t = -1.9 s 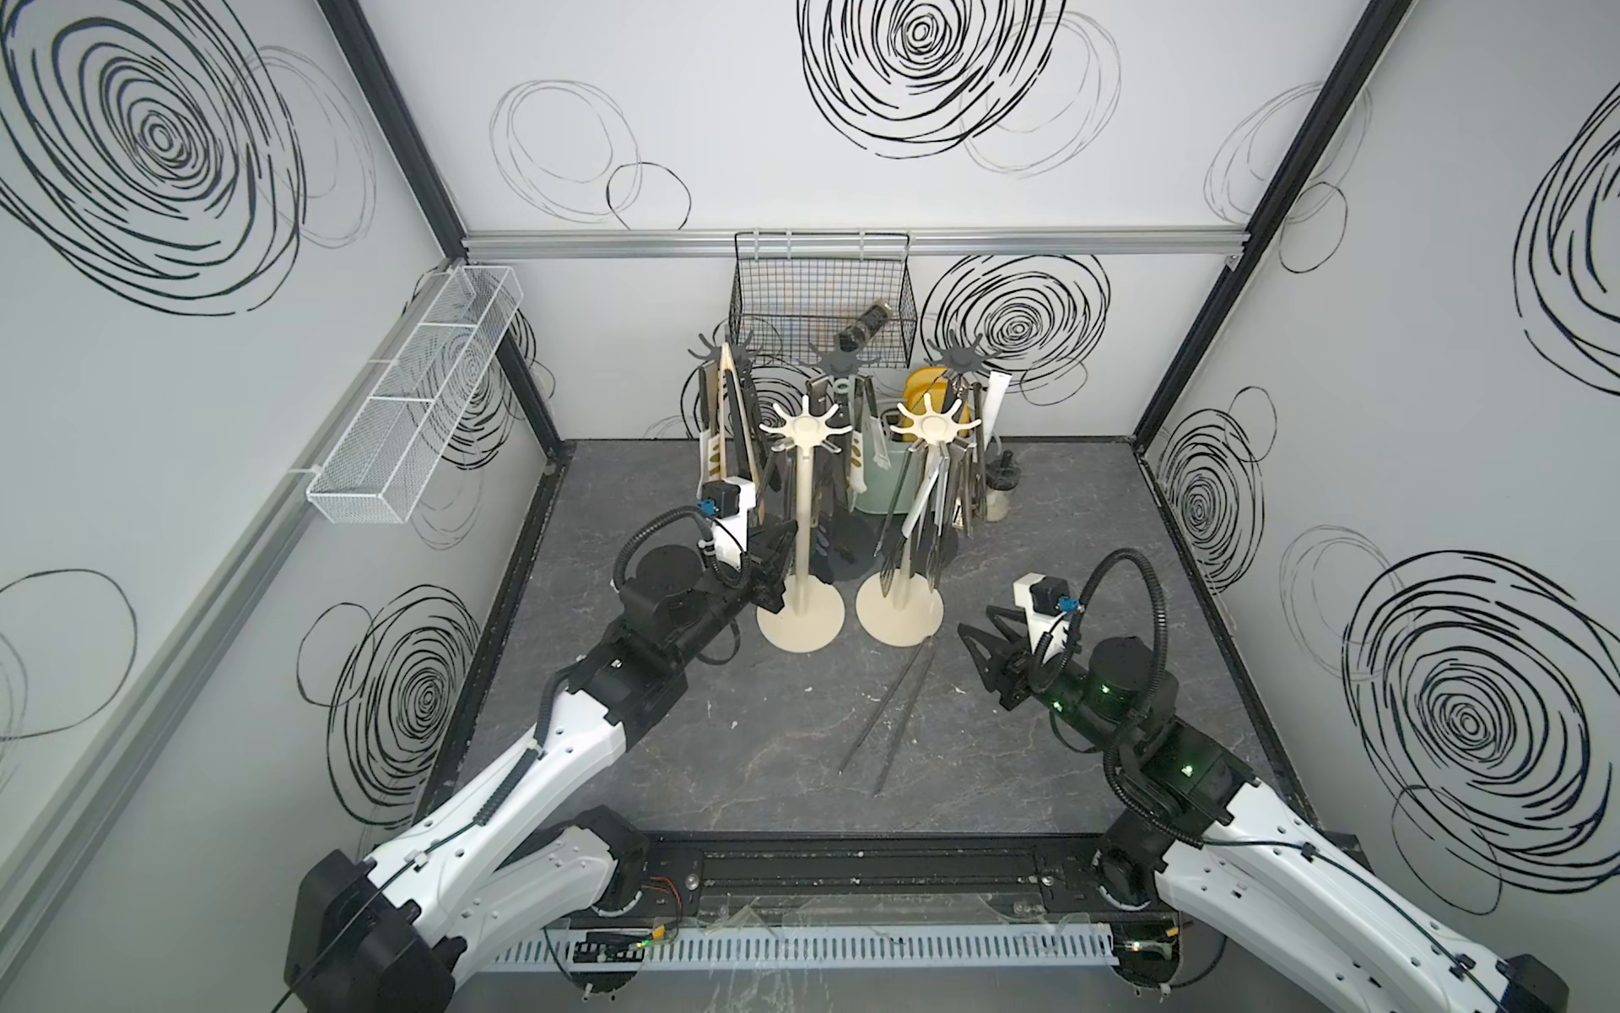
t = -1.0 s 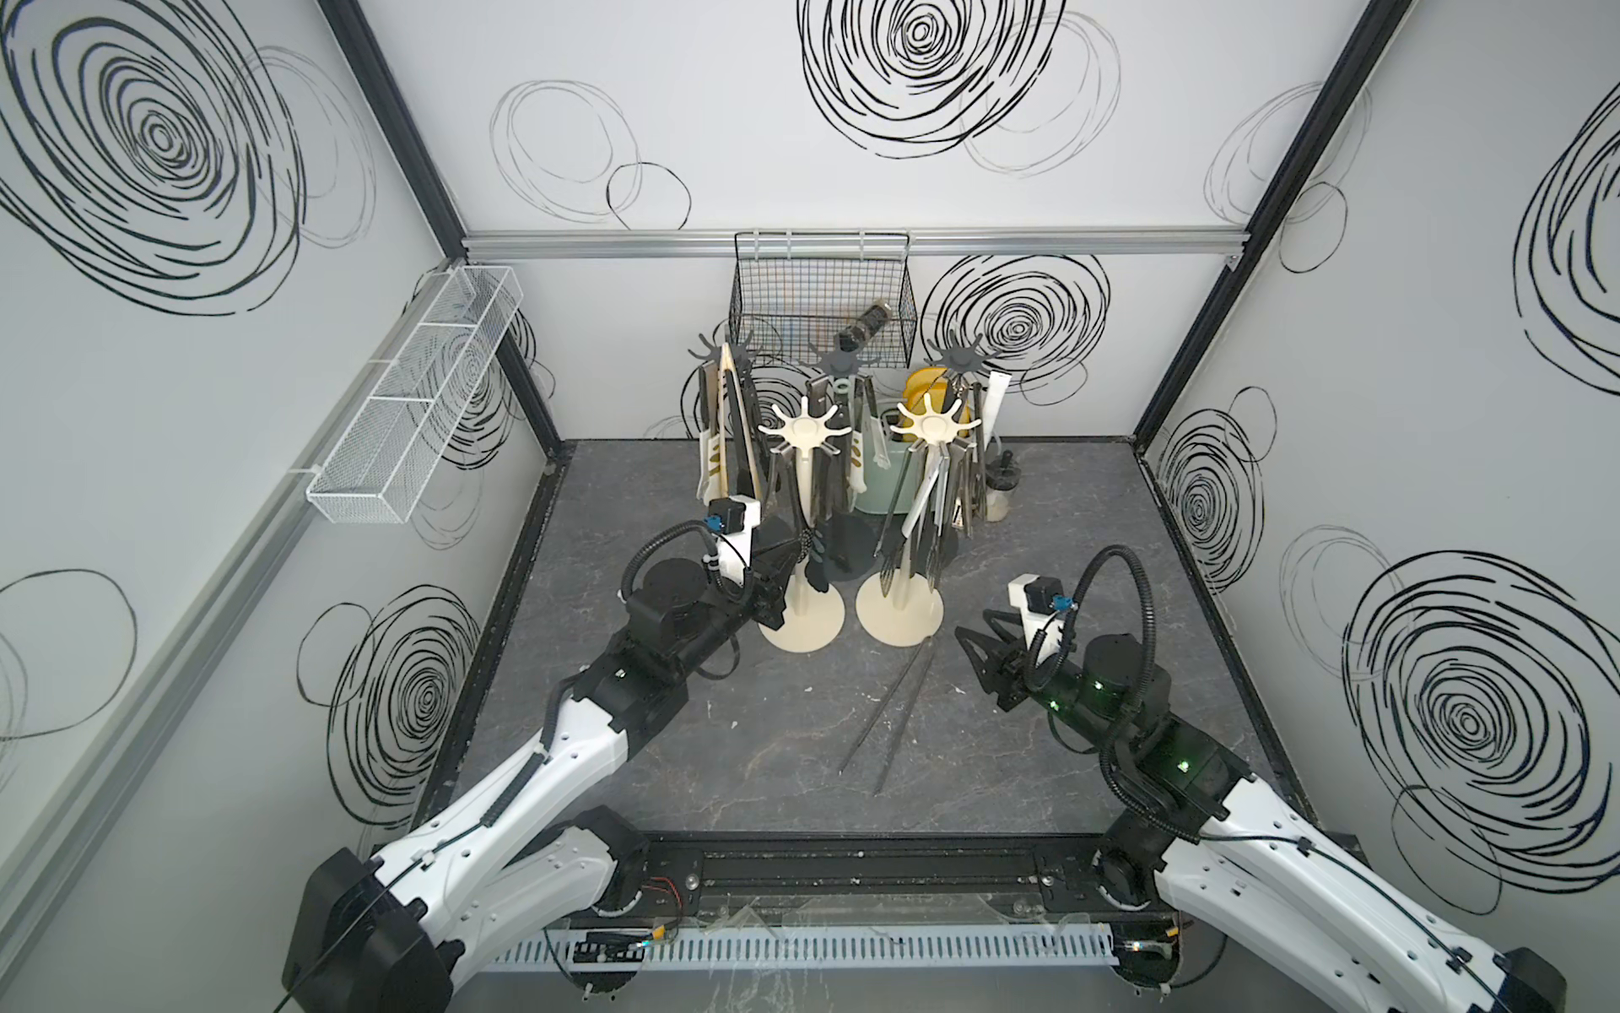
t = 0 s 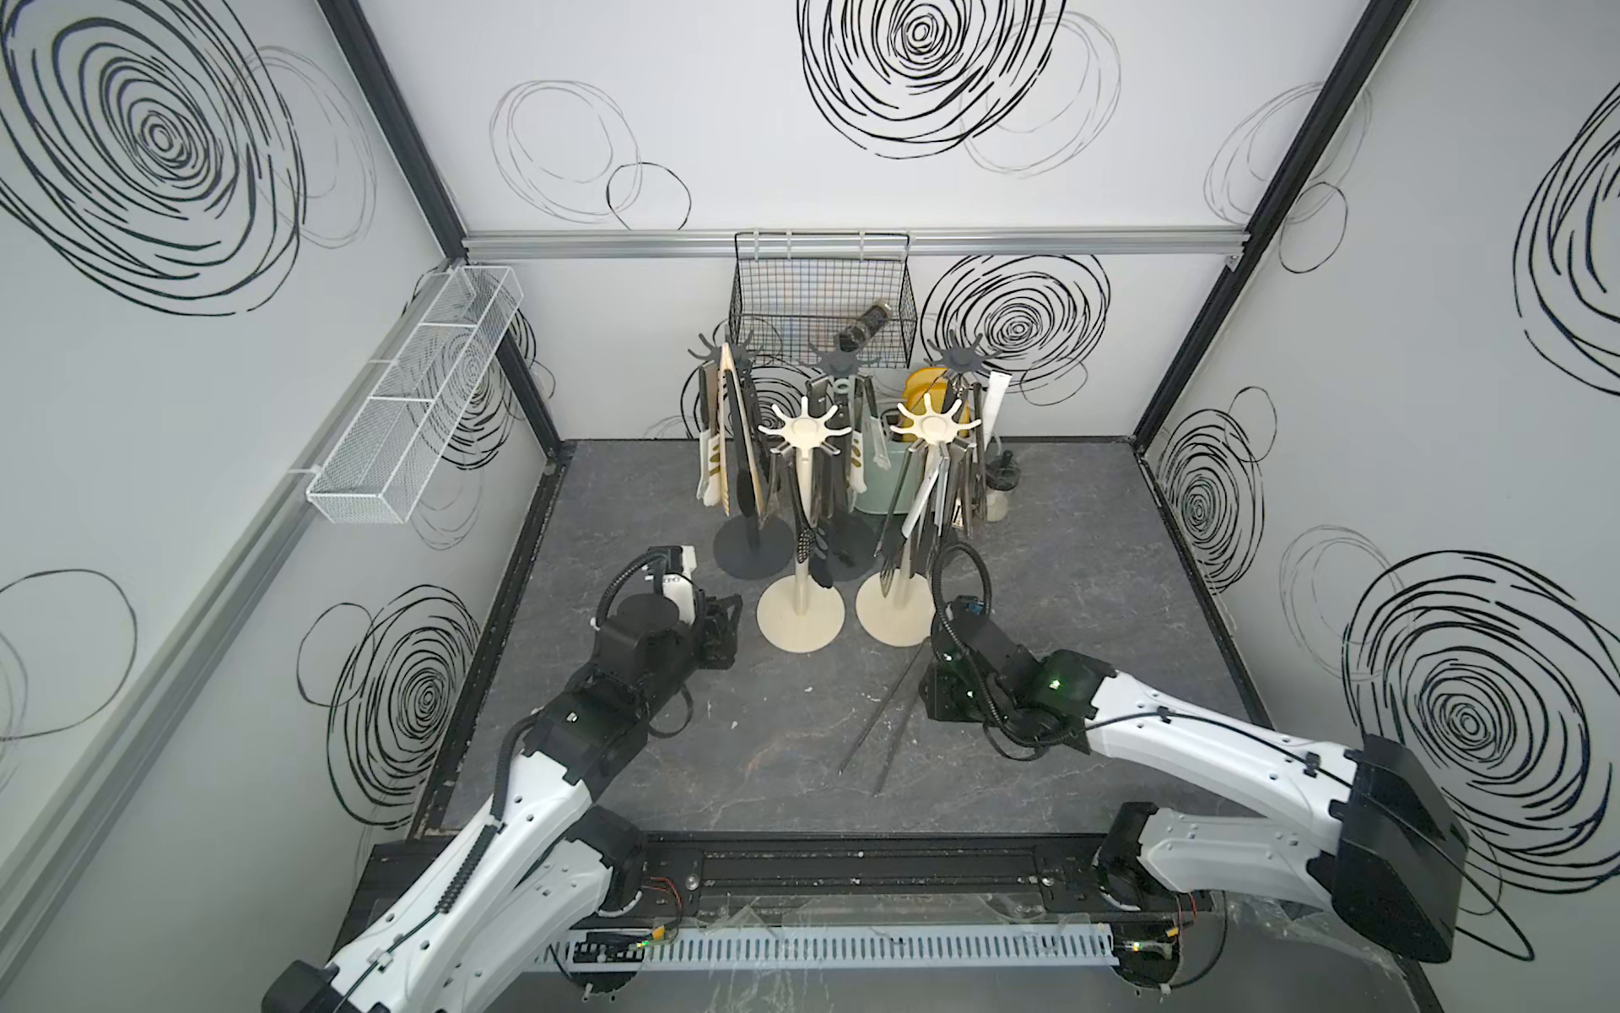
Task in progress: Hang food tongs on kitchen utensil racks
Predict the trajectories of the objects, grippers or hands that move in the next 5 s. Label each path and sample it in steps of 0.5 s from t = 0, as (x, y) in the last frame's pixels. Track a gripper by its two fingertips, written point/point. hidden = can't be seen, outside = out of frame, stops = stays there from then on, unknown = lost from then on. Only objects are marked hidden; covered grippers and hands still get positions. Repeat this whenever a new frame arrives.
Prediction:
long thin steel tongs: (894, 714) (894, 714) (894, 714) (916, 719) (942, 724) (962, 711) (980, 655) (925, 612) (870, 569) (840, 546) (828, 535)
left gripper: (716, 595)/(739, 598) (728, 602)/(745, 607) (740, 609)/(751, 617) (747, 613)/(754, 623) (748, 613)/(756, 621) (751, 611)/(758, 620) (754, 605)/(762, 615) (751, 601)/(761, 610) stops
right gripper: (924, 694)/(934, 671) (901, 690)/(916, 667) (877, 686)/(897, 663) (885, 695)/(906, 672) (915, 710)/(937, 688) (943, 719)/(962, 704) (976, 699)/(991, 691) (932, 642)/(947, 634) (888, 585)/(904, 577) (858, 559)/(873, 552) (836, 554)/(852, 548)

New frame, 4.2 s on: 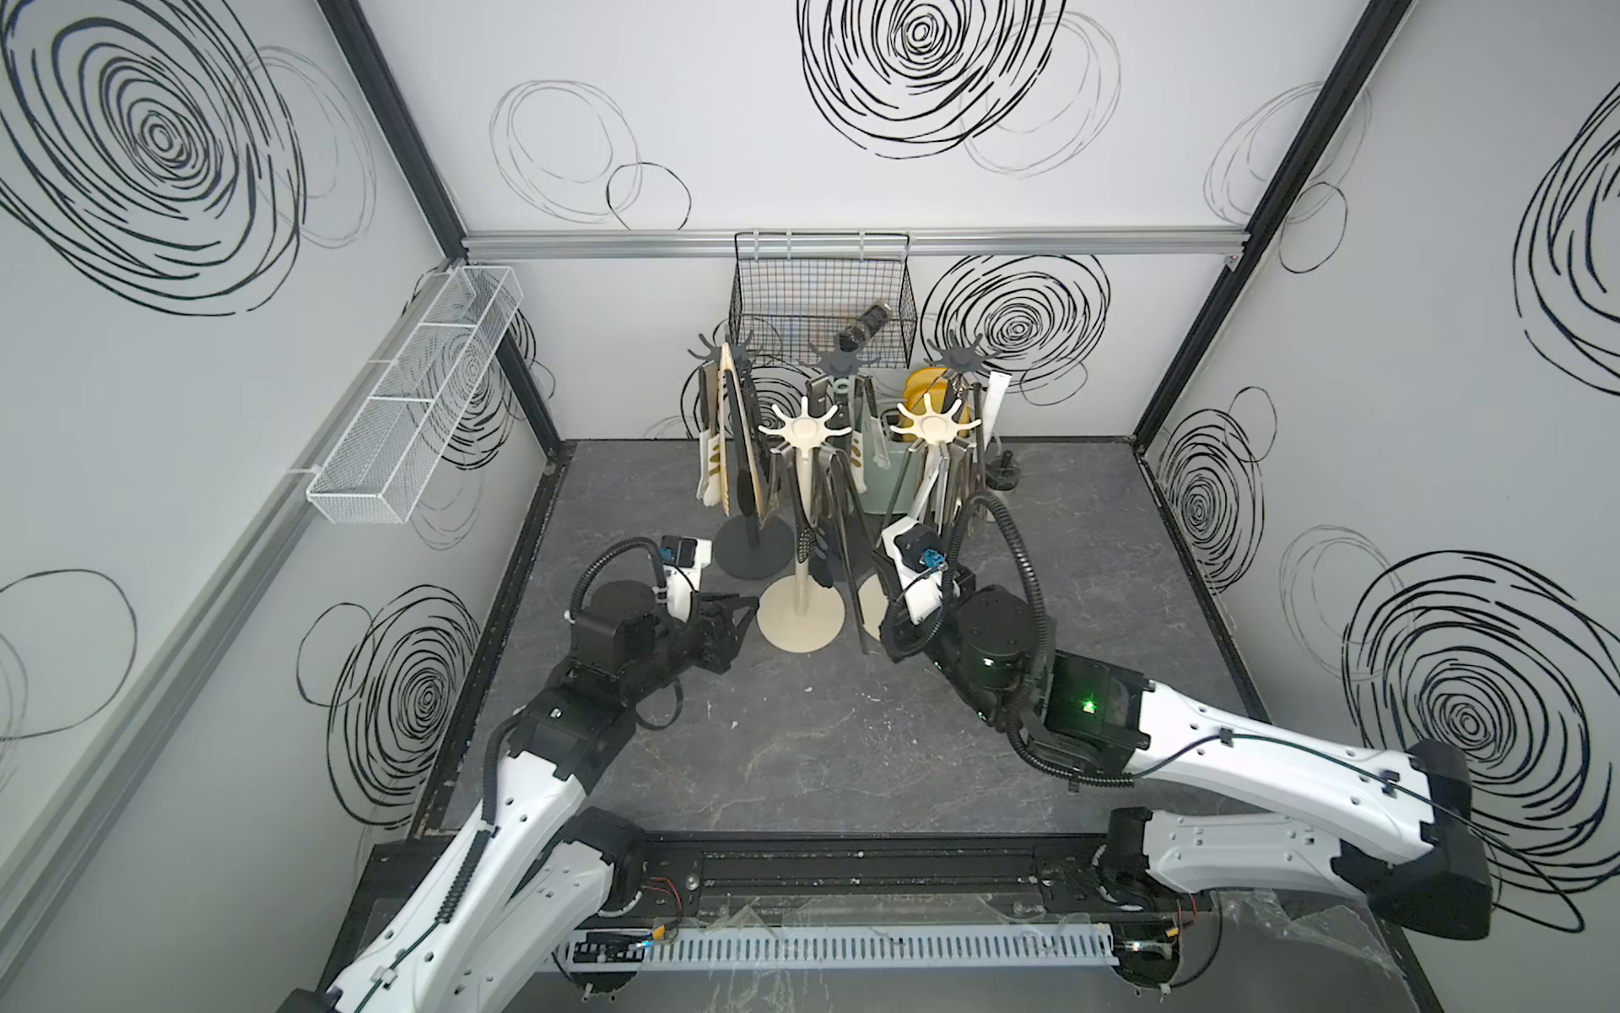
long thin steel tongs: (848, 552) (835, 541) (823, 531) (811, 523) (802, 519) (794, 518) (793, 525) (790, 531) (788, 532) (789, 534) (825, 532)
right gripper: (871, 562)/(886, 555) (849, 557)/(865, 551) (828, 552)/(843, 547) (811, 549)/(826, 544) (801, 548)/(816, 543) (792, 549)/(807, 544) (788, 560)/(807, 555) (783, 564)/(809, 559) (774, 559)/(808, 554) (776, 566)/(814, 559) (838, 595)/(876, 582)

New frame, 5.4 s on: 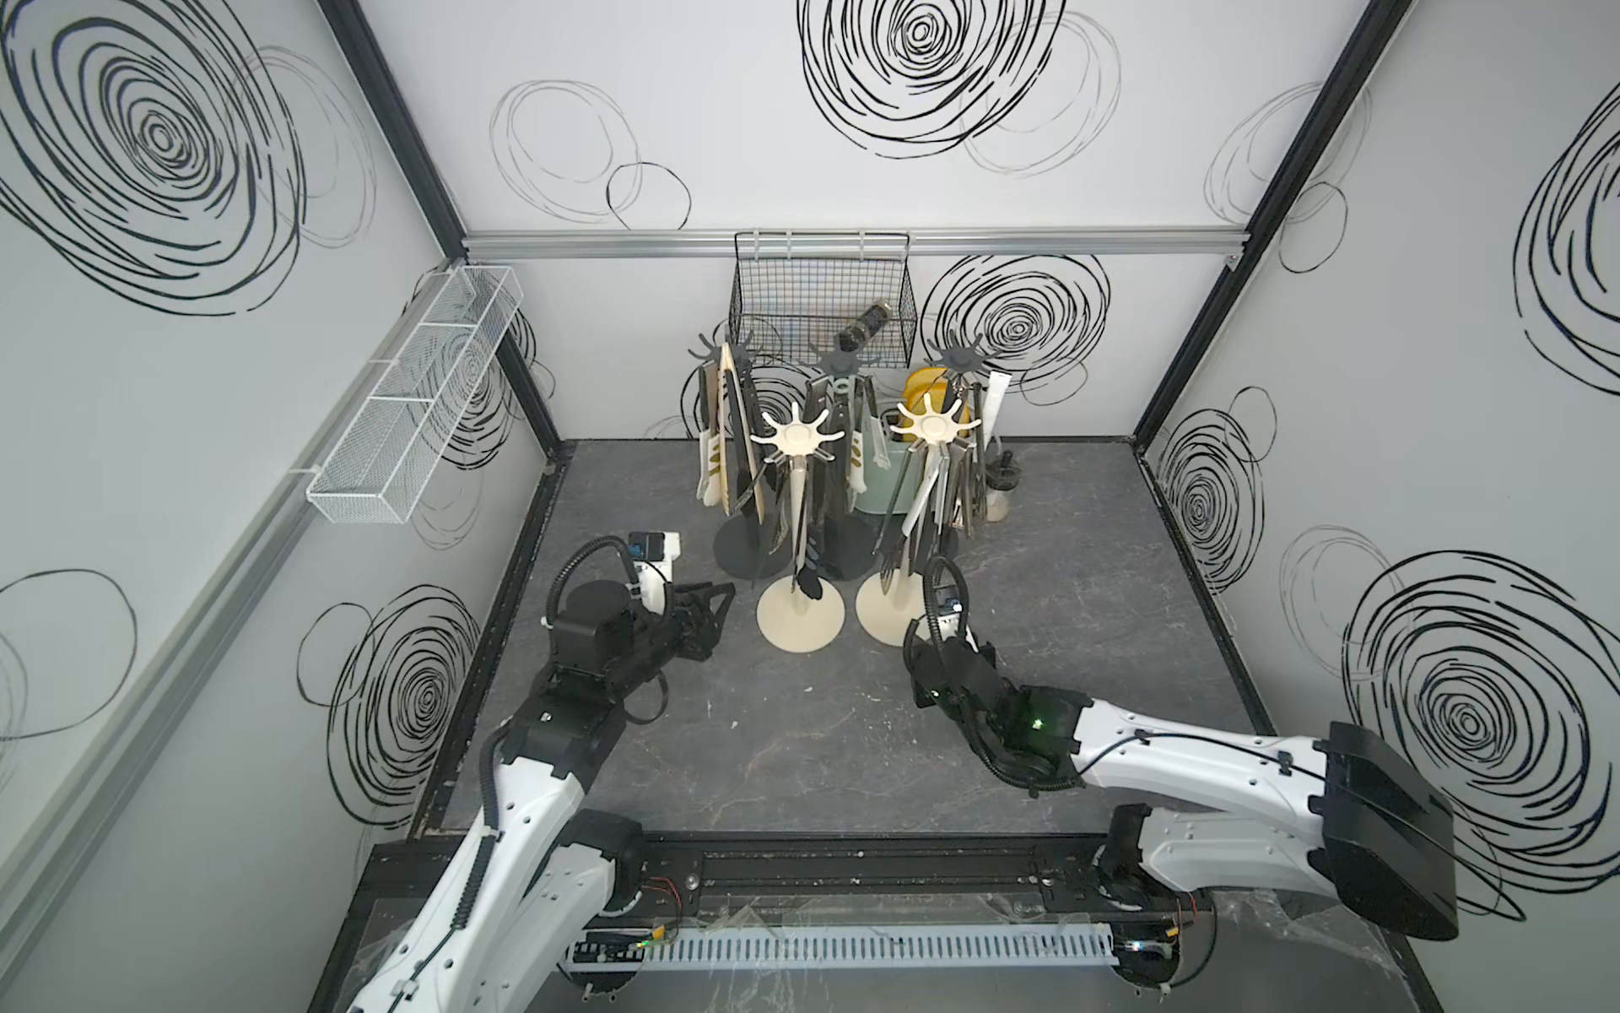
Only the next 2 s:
left gripper: (716, 582)/(734, 588) (668, 577)/(689, 575) (606, 579)/(639, 579) (637, 572)/(676, 570) (650, 568)/(691, 565)
right gripper: (904, 631)/(939, 615) (1025, 636)/(1055, 614) (1087, 629)/(1122, 588) (1063, 579)/(1107, 562) (1043, 565)/(1089, 561)

